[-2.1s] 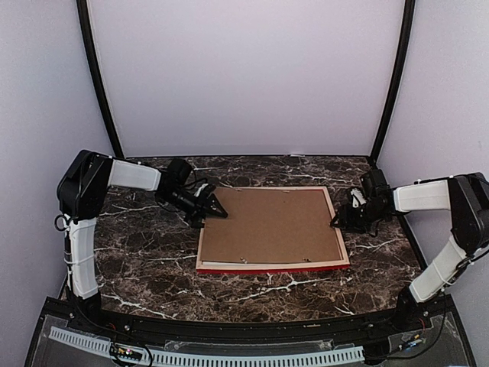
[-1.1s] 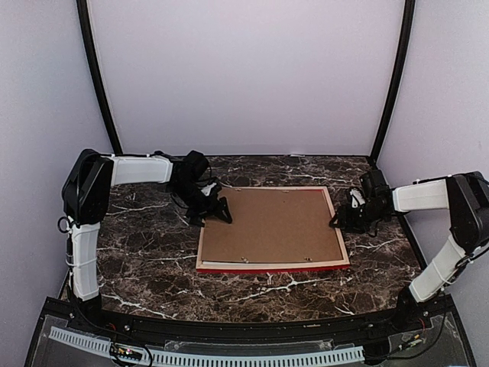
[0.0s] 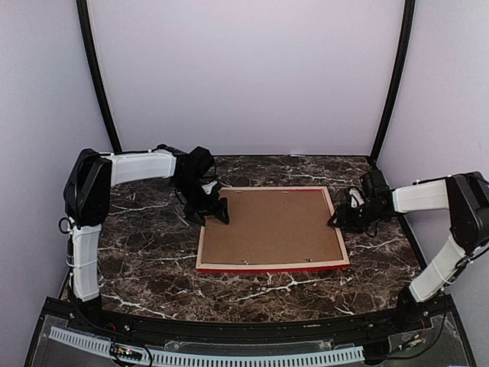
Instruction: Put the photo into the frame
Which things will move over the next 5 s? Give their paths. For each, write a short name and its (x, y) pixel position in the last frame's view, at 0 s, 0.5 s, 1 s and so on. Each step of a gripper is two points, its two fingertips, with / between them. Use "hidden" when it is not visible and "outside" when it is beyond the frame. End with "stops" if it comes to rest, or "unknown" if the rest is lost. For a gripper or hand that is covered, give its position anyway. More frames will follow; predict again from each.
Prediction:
red-edged wooden picture frame: (270, 228) (271, 228) (271, 228) (271, 228) (270, 228) (265, 228) (253, 246) (250, 252) stops
brown backing board: (270, 227) (271, 227) (271, 227) (271, 227) (270, 227) (265, 227) (253, 245) (250, 252) stops
robot's left gripper: (206, 225)/(228, 223) (207, 226)/(229, 223) (207, 221)/(230, 219) (205, 220)/(228, 219) (194, 223)/(217, 221) (195, 226)/(216, 222) (180, 245)/(201, 241) (170, 245)/(194, 241) (167, 243)/(191, 240) stops
robot's right gripper: (329, 223)/(341, 227) (329, 224)/(341, 228) (328, 225)/(340, 229) (328, 225)/(340, 229) (327, 226)/(339, 229) (321, 229)/(333, 232) (311, 243)/(324, 245) (315, 242)/(330, 245) (319, 243)/(334, 245) (320, 244)/(335, 245) (319, 247)/(333, 248)

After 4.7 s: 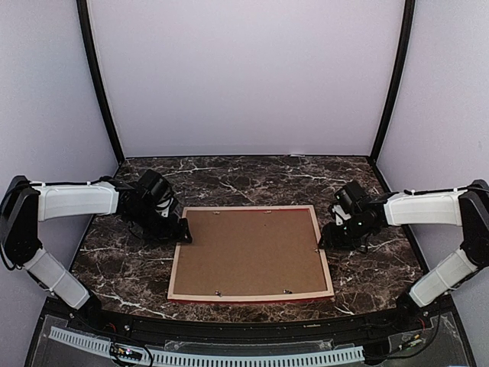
robot's left gripper: (167, 243)/(191, 240) (167, 243)/(191, 240) (167, 243)/(190, 240) (169, 244)/(192, 242) (177, 247)/(198, 244) (184, 250)/(205, 247) (185, 247)/(206, 245) (198, 258)/(217, 266) (196, 281)/(213, 298) (197, 280)/(215, 297) (200, 280)/(217, 298)
robot's right gripper: (319, 246)/(334, 246) (318, 248)/(332, 249) (316, 250)/(331, 250) (315, 248)/(330, 249) (313, 247)/(328, 248) (311, 250)/(325, 251) (310, 250)/(324, 252) (311, 249)/(325, 250) (312, 251)/(326, 253) stops

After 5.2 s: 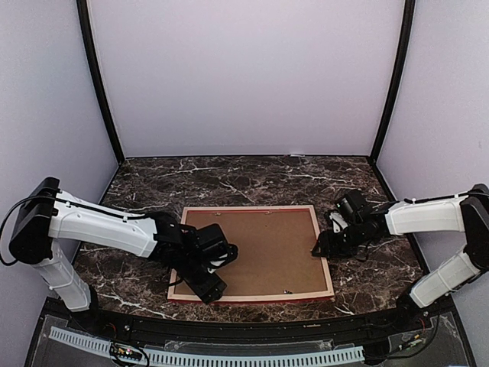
robot's left gripper: (202, 280)/(219, 297) (204, 280)/(220, 293) (210, 278)/(226, 291) (209, 272)/(227, 287) (205, 277)/(222, 292) (204, 280)/(221, 295) (207, 281)/(223, 295) (209, 279)/(225, 293) (206, 258)/(227, 272) (176, 227)/(199, 234) (163, 227)/(187, 231)
robot's right gripper: (313, 253)/(327, 255) (313, 254)/(328, 255) (314, 254)/(328, 255) (313, 253)/(327, 255) (313, 254)/(328, 256) (314, 254)/(328, 256) (313, 254)/(328, 256) (313, 254)/(328, 256) (314, 253)/(328, 255) (312, 240)/(326, 242) (316, 241)/(323, 242)

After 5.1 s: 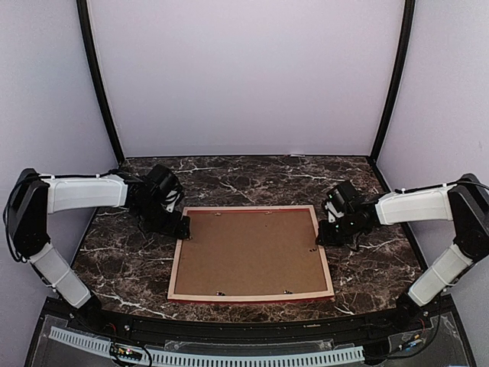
robot's left gripper: (164, 231)/(188, 236) (169, 238)/(192, 243) (176, 235)/(194, 237) (178, 234)/(191, 236) (177, 233)/(187, 234) (175, 237)/(184, 237) (171, 236)/(186, 237) (170, 245)/(185, 244) (172, 250)/(181, 250) stops
robot's right gripper: (317, 241)/(322, 242) (317, 242)/(321, 242) (317, 242)/(321, 242) (317, 242)/(321, 242) (317, 242)/(321, 242) (316, 242)/(320, 242) (315, 242)/(321, 242) (314, 243)/(323, 244) (312, 242)/(323, 243) (311, 243)/(325, 244) (311, 252)/(325, 251)

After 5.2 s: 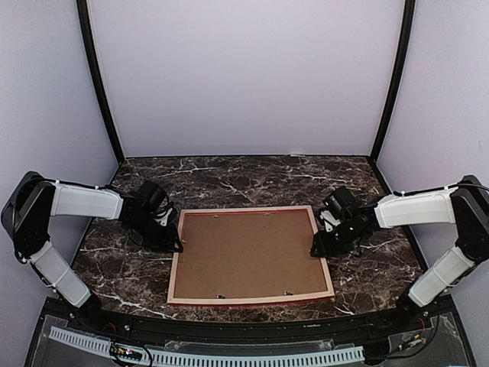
red-edged wooden picture frame: (248, 254) (248, 253) (247, 251) (246, 249) (246, 247) stops
brown backing board: (248, 254) (248, 253) (247, 251) (246, 249) (246, 247) stops
robot's right gripper: (312, 253)/(325, 252) (311, 252)/(322, 250) (308, 247)/(320, 247) (306, 243)/(318, 243) (304, 240)/(317, 241) (305, 233)/(317, 235) (307, 229)/(315, 231) (304, 223)/(315, 230) (303, 222)/(315, 226) (304, 223)/(314, 225) (308, 225)/(315, 226)

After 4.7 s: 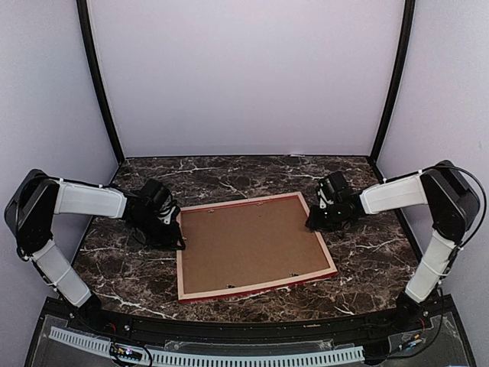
red-edged wooden picture frame: (248, 244) (248, 245) (249, 245) (251, 248) (251, 250) (252, 251) (253, 253) (254, 253) (253, 252) (248, 250) (243, 250)
brown backing board: (248, 244) (248, 245) (249, 245) (251, 248) (251, 250) (252, 251) (253, 253) (254, 253) (253, 252) (248, 250) (243, 250)
robot's left gripper: (178, 249)/(185, 249) (178, 249)/(185, 249) (178, 249)/(185, 249) (178, 250)/(185, 250) (178, 250)/(185, 250) (179, 250)/(186, 250) (180, 251)/(187, 251) (179, 251)/(188, 251) (174, 245)/(191, 245) (177, 217)/(198, 219) (186, 214)/(206, 221)
robot's right gripper: (306, 225)/(315, 226) (308, 226)/(316, 227) (311, 228)/(316, 228) (312, 236)/(320, 235) (314, 239)/(321, 238) (316, 239)/(321, 239) (319, 234)/(328, 234) (320, 245)/(332, 245) (323, 255)/(329, 254) (316, 241)/(320, 239) (305, 229)/(313, 225)

